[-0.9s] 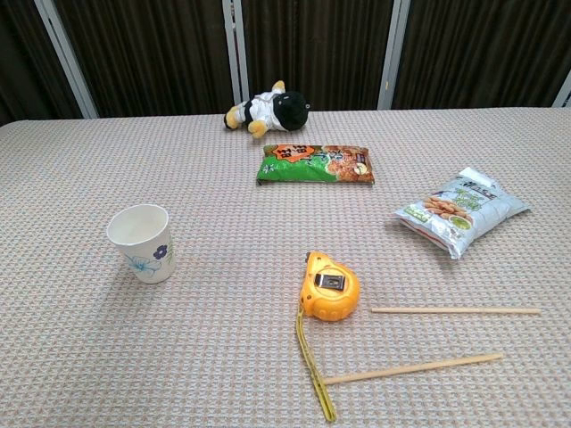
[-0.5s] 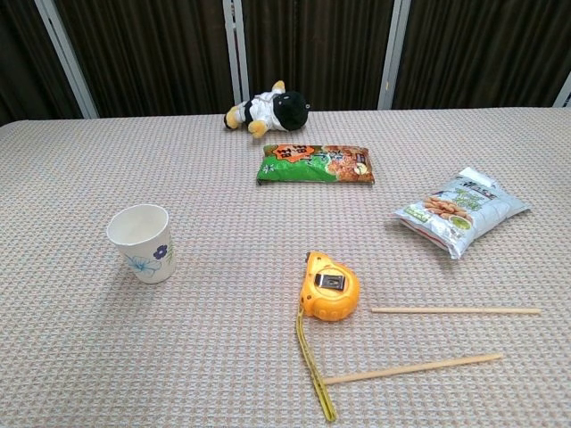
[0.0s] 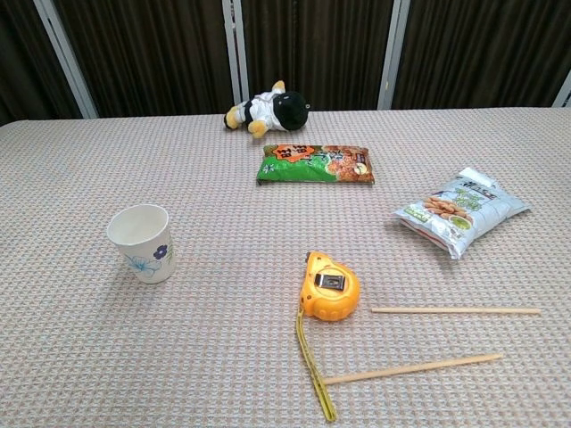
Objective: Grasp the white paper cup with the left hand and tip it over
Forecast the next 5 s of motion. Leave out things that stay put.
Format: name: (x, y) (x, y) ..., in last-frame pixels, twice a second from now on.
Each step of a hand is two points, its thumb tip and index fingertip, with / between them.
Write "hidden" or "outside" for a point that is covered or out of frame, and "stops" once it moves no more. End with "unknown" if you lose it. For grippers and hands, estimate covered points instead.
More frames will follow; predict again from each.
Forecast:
white paper cup with flower print: (144, 243) (144, 243) (146, 241) (158, 239) (140, 241) (124, 242) (120, 243) (126, 238) (164, 241) (156, 259) (139, 257)
left robot hand: outside (72, 249)/(126, 159) (124, 255)/(162, 195) (154, 248)/(170, 205) (130, 252)/(148, 215) (103, 256)/(133, 206) (119, 270)/(150, 219) (142, 267)/(159, 224) (184, 261)/(189, 214) (169, 274)/(175, 220) (124, 282)/(143, 195)

